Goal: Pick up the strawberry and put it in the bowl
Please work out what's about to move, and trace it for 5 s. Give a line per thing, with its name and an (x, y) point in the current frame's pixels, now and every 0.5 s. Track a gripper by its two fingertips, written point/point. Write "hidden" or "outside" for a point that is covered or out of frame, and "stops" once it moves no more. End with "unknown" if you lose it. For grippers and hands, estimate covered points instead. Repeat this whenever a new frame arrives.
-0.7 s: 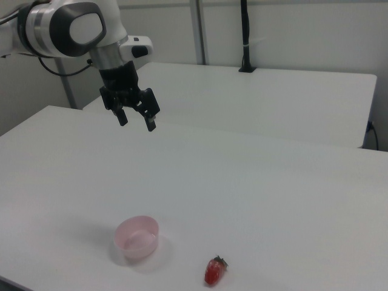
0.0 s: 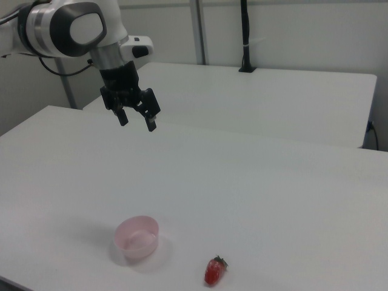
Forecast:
red strawberry: (215, 271) (215, 271) (215, 271) (215, 271) (213, 270) (209, 266) (188, 240) (170, 226) (156, 233) (142, 241) (141, 241)
gripper: (151, 129)/(125, 124) (172, 149)/(141, 145) (228, 231)/(195, 221) (235, 282)/(202, 268) (224, 284)/(195, 266) (218, 279)/(199, 268) (214, 271)/(201, 265) (160, 215)/(147, 210) (149, 232)/(136, 228) (150, 241)/(125, 232) (149, 186)/(122, 174)

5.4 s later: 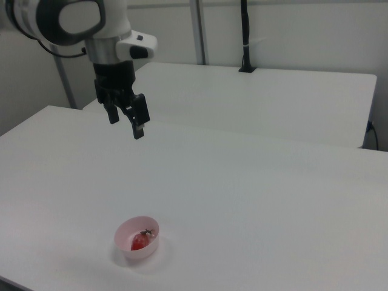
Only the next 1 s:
gripper: (138, 137)/(116, 124) (163, 127)/(139, 117) (174, 121)/(148, 113)

